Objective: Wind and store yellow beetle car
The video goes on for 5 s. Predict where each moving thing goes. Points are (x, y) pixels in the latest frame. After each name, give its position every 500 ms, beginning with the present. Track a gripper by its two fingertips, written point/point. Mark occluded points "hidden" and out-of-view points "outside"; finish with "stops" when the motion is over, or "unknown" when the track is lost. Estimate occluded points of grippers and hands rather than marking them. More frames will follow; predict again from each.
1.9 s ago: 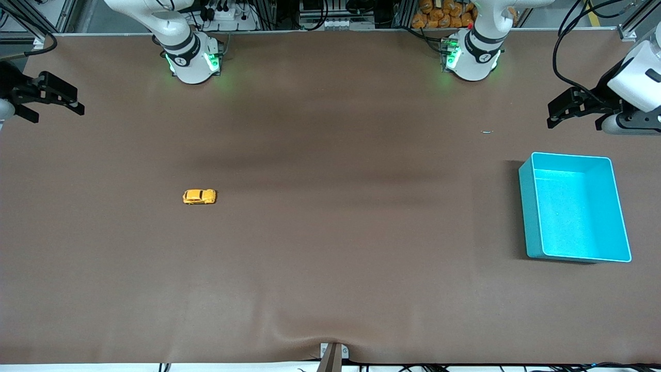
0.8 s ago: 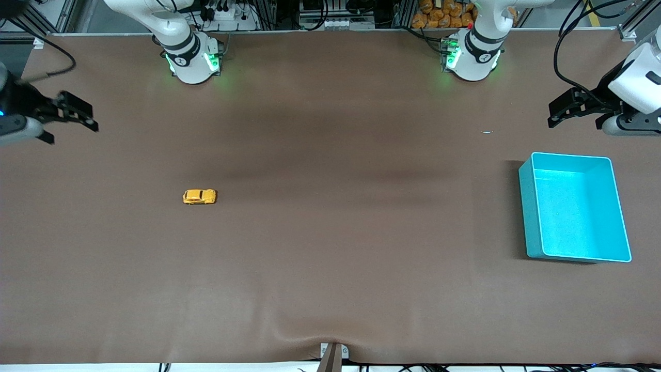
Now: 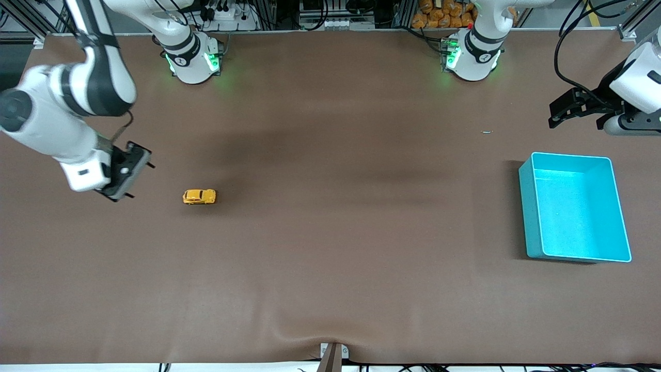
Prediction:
yellow beetle toy car: (199, 196) (199, 196) (199, 196) (199, 196) (199, 196) (199, 196) (195, 196) (190, 196) (185, 196) (176, 196) (165, 196)
robot's left gripper: (553, 124)/(596, 125) (554, 124)/(597, 125) (553, 126)/(596, 126) (551, 125)/(594, 127) (551, 125)/(594, 127) (551, 125)/(594, 127) (552, 130)/(596, 131) (555, 142)/(598, 143) (564, 145)/(606, 144) stops
robot's right gripper: (132, 195)/(151, 168) (173, 200)/(181, 172) (186, 206)/(189, 180) (192, 204)/(195, 180) (194, 204)/(197, 183) (195, 202)/(197, 188) (193, 202)/(195, 190) (188, 202)/(190, 190) (179, 202)/(182, 190) (170, 202)/(173, 190) (160, 202)/(163, 190)

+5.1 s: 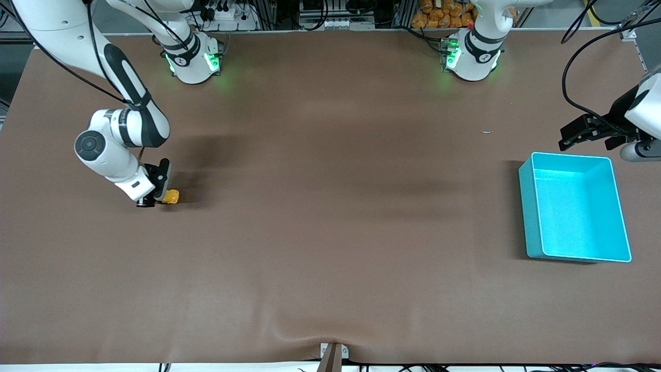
yellow beetle toy car: (163, 196) (154, 196) (155, 196) (167, 196) (269, 191) (396, 184) (502, 179) stops
robot's left gripper: (563, 147)/(605, 146) (567, 148)/(609, 147) (567, 149)/(609, 148) (571, 151)/(612, 149) (566, 157)/(604, 151) (546, 159)/(578, 146) (515, 167)/(539, 147) (515, 175)/(527, 149) (511, 177)/(517, 150) (512, 180)/(515, 155) (504, 184)/(506, 160)
robot's right gripper: (157, 202)/(160, 190) (149, 202)/(152, 190) (142, 202)/(145, 190) (127, 207)/(132, 184) (103, 205)/(110, 179) (99, 203)/(107, 176) (93, 206)/(104, 179) (63, 207)/(82, 180) (45, 198)/(77, 176) (34, 174)/(72, 167) (43, 162)/(85, 159)

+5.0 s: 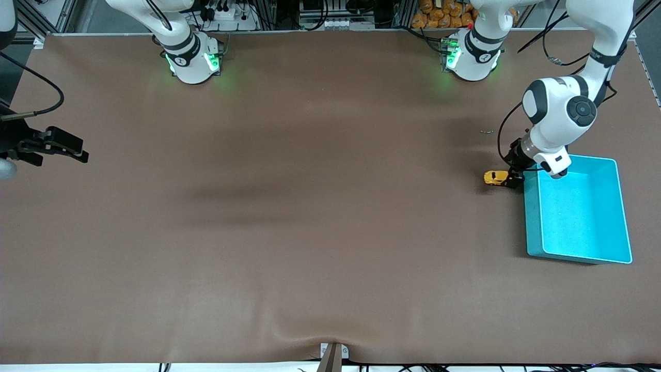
yellow beetle toy car: (500, 179) (500, 179) (501, 180) (505, 187) (522, 190) (543, 193) (573, 196) (588, 194) (588, 197) (580, 202) (575, 209)
robot's left gripper: (504, 184)/(506, 161) (499, 188)/(501, 165) (497, 189)/(498, 171) (501, 193)/(501, 180) (511, 201)/(512, 187) (531, 199)/(539, 187) (561, 199)/(574, 191) (577, 195)/(593, 191) (573, 193)/(590, 193) (568, 198)/(583, 199) (564, 207)/(579, 207)
robot's right gripper: (43, 162)/(85, 158) (40, 157)/(83, 154) (34, 142)/(78, 137) (37, 128)/(81, 121) (40, 124)/(82, 118) (39, 124)/(81, 118) (38, 124)/(80, 118) (29, 124)/(72, 118) (25, 123)/(69, 118) stops

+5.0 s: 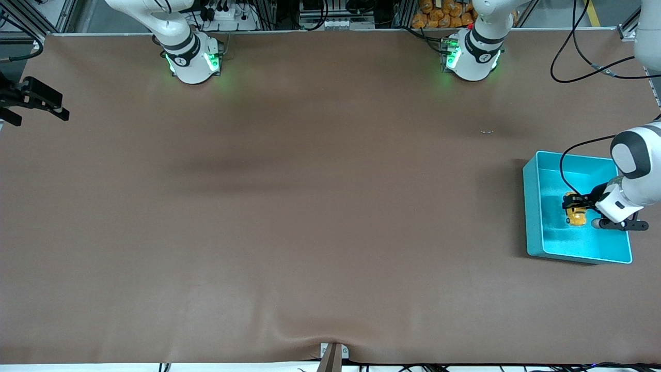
robot's left gripper: (564, 207)/(579, 208) (559, 211)/(573, 212) (556, 210)/(576, 211) (566, 211)/(595, 212) (576, 201)/(609, 200) (560, 188)/(596, 187) (541, 164)/(579, 161) (533, 137)/(572, 134) (527, 118)/(568, 115) (535, 128)/(579, 127) (540, 122)/(583, 121)

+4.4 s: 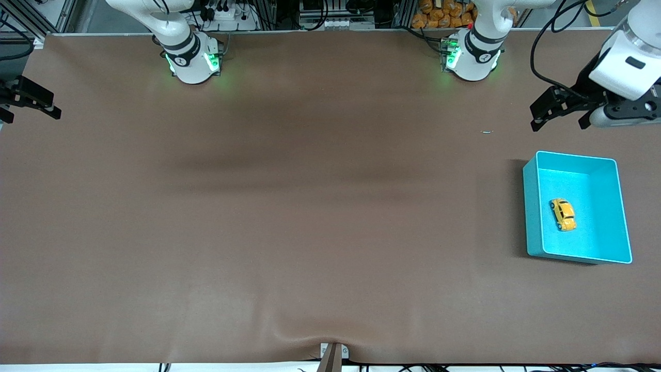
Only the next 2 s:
robot's left gripper: (536, 127)/(579, 125) (540, 122)/(584, 121) (546, 123)/(590, 121) stops

